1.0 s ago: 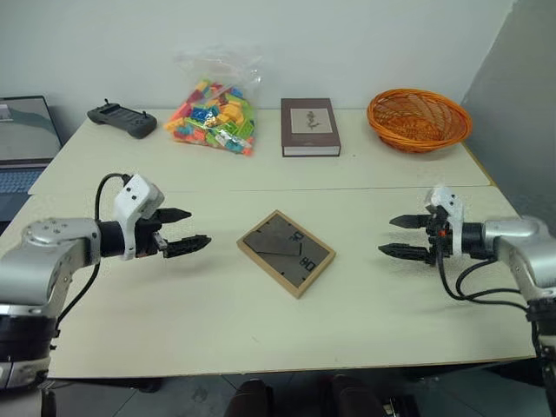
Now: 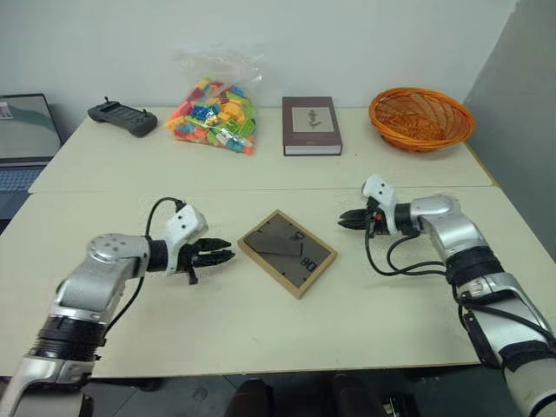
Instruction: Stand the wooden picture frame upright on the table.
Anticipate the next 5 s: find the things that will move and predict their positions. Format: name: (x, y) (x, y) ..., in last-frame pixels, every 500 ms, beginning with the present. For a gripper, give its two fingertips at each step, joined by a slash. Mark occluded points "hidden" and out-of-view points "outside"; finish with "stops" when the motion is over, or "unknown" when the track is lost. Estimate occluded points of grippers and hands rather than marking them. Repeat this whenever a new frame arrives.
wooden picture frame: (287, 253) (288, 259) (275, 263) (275, 263) (275, 263) (264, 262) (266, 261) (273, 215) (275, 193) (279, 183) (281, 195)
left gripper: (232, 244)/(235, 255) (250, 242)/(252, 244) (229, 247)/(231, 248) (233, 258)/(238, 256) (243, 275)/(249, 272) (259, 274)/(265, 270) (258, 272)/(262, 269) (265, 228)/(269, 225) (268, 208)/(272, 205) (272, 199)/(276, 195) (273, 209)/(277, 206)
right gripper: (340, 216)/(337, 223) (318, 254)/(318, 256) (324, 243)/(324, 245) (318, 248)/(318, 250) (307, 259)/(307, 262) (296, 256)/(296, 259) (298, 254)/(298, 255) (321, 202)/(318, 208) (291, 170)/(279, 189) (278, 159)/(266, 183) (335, 180)/(324, 208)

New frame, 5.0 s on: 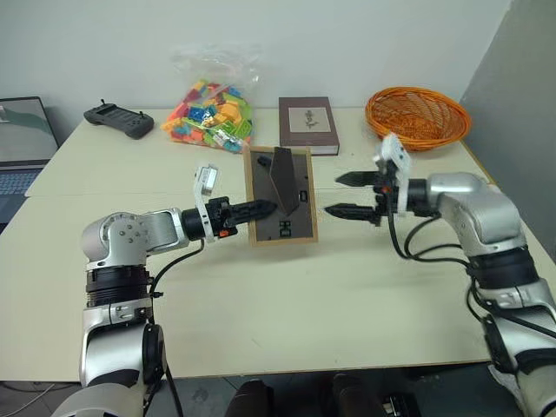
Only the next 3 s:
wooden picture frame: (281, 195) (282, 210) (292, 216) (296, 211) (291, 180) (279, 197) (282, 198)
left gripper: (273, 209)/(277, 206) (270, 218)/(275, 215) (279, 225)/(284, 221) (274, 223)/(280, 219) (237, 206)/(247, 201) (217, 210)/(248, 222) (218, 208)/(251, 224)
right gripper: (335, 180)/(324, 208) (335, 158)/(328, 195) (302, 176)/(311, 204) (304, 185)/(309, 195) (301, 175)/(303, 184) (288, 214)/(284, 220) (293, 217)/(288, 234)

